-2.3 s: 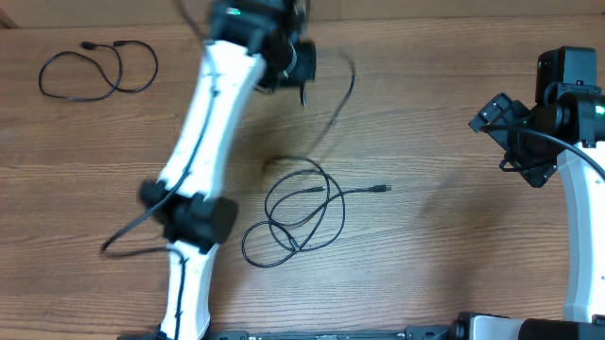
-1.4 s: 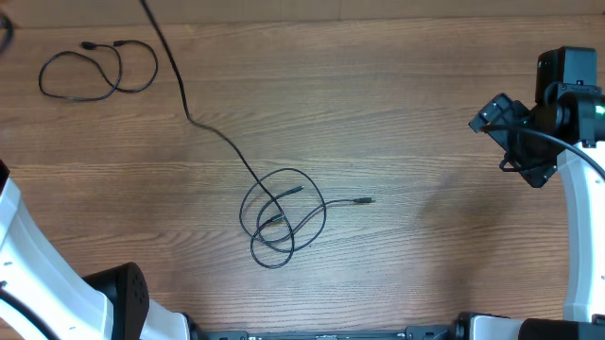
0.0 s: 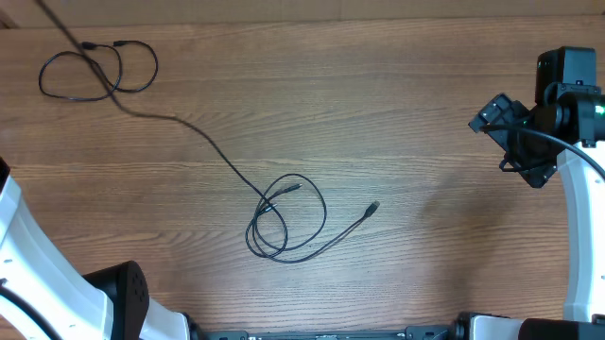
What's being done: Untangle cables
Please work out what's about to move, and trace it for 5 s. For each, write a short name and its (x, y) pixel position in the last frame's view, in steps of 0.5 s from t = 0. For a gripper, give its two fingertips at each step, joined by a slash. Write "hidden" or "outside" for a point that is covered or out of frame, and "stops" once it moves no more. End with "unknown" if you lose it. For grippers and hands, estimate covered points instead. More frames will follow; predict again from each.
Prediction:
long black cable: (184, 142) (171, 174) (160, 201) (158, 203) (155, 203) stops
robot's left gripper: outside outside outside outside outside (11, 206)/(27, 164) (47, 215)/(69, 173) (62, 218)/(91, 178) (70, 212)/(101, 169) (99, 235)/(128, 197) (110, 239)/(132, 206)

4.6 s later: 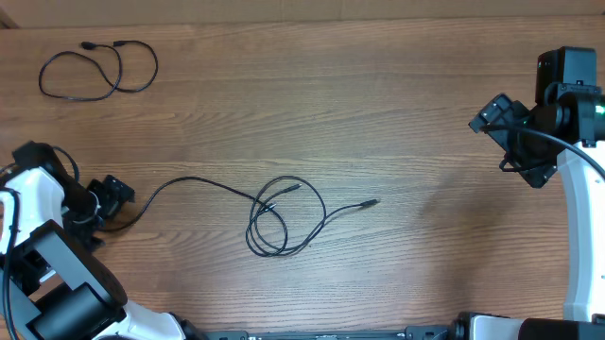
long black cable: (151, 203) (151, 202) (145, 187) (113, 117) (80, 47) (137, 90) (107, 112) (77, 134) (47, 157) (48, 149) (49, 142)
robot's left gripper: (106, 241)/(133, 202) (112, 237)/(131, 210) (132, 211)/(132, 211) (80, 68)/(80, 68) outside outside outside outside outside (17, 148)/(17, 148) outside

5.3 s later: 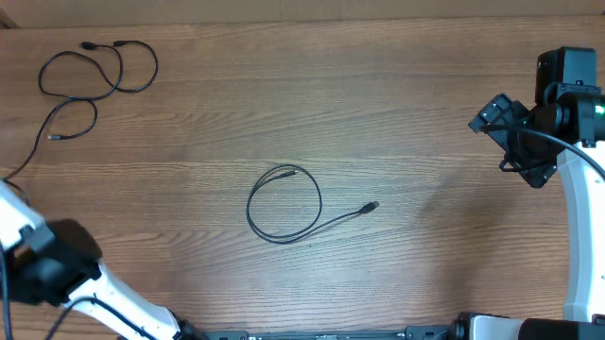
long black cable: (49, 137) (59, 149) (67, 158) (71, 156) (78, 147) (85, 140) (95, 131) (103, 125) (100, 132) (98, 140) (98, 140)
robot's left gripper: outside outside outside outside outside outside outside (18, 124)/(18, 124) outside/(7, 127) (21, 154)/(36, 121) (111, 105)/(142, 85)

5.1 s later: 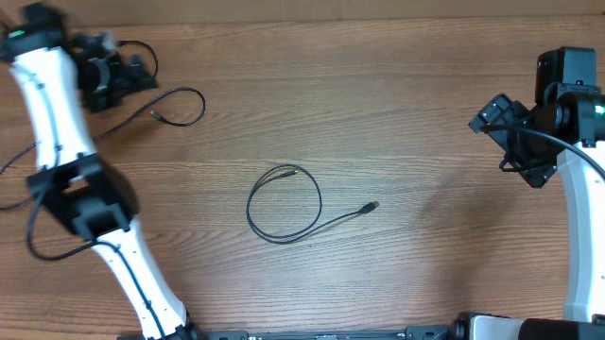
long black cable: (98, 140) (98, 140) (98, 140) (98, 140) (89, 148) (79, 156) (74, 161) stops
robot's left gripper: (130, 100)/(165, 84) (161, 124)/(195, 108) (147, 133)/(173, 109) (154, 138)/(175, 117) (161, 136)/(161, 135) (126, 157)/(126, 157) (121, 165)/(122, 165) (99, 151)/(127, 139) (186, 123)/(216, 101) (218, 97)/(262, 90) (257, 147)/(301, 159)

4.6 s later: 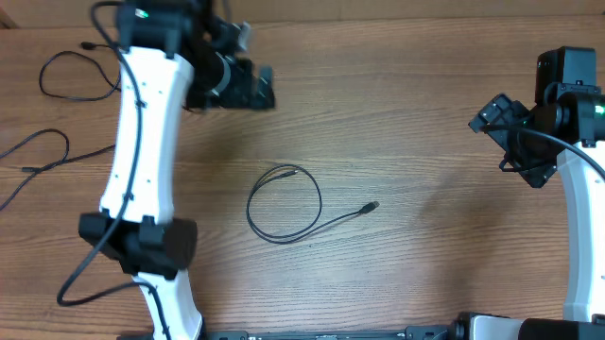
short black USB cable: (295, 206) (295, 206) (295, 206) (299, 209) (302, 199) (299, 156) (294, 115) (299, 77) (296, 84) (293, 105) (296, 114)
robot's left gripper: (226, 105)/(274, 105) (257, 152)/(300, 165) (252, 183)/(291, 196) (263, 187)/(271, 190) (262, 187)/(262, 187) (285, 99)/(285, 99) (288, 67)/(288, 67) outside (295, 4)/(295, 4) (289, 49)/(289, 49) (286, 64)/(287, 64)

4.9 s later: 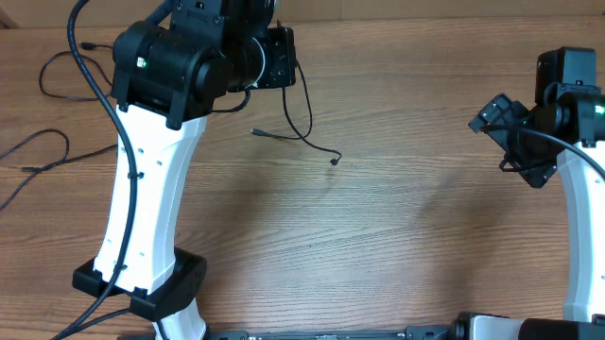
short black USB cable: (297, 113) (294, 115) (287, 107) (276, 87) (264, 72) (247, 85) (205, 123) (163, 156) (122, 180) (81, 205) (57, 219)
robot's left gripper: (287, 61)/(287, 61) (286, 69)/(286, 69) (278, 40)/(278, 40) outside (232, 32)/(233, 32) (205, 58)/(206, 58) (169, 77)/(169, 77) (100, 89)/(100, 89) (32, 123)/(33, 123) outside outside

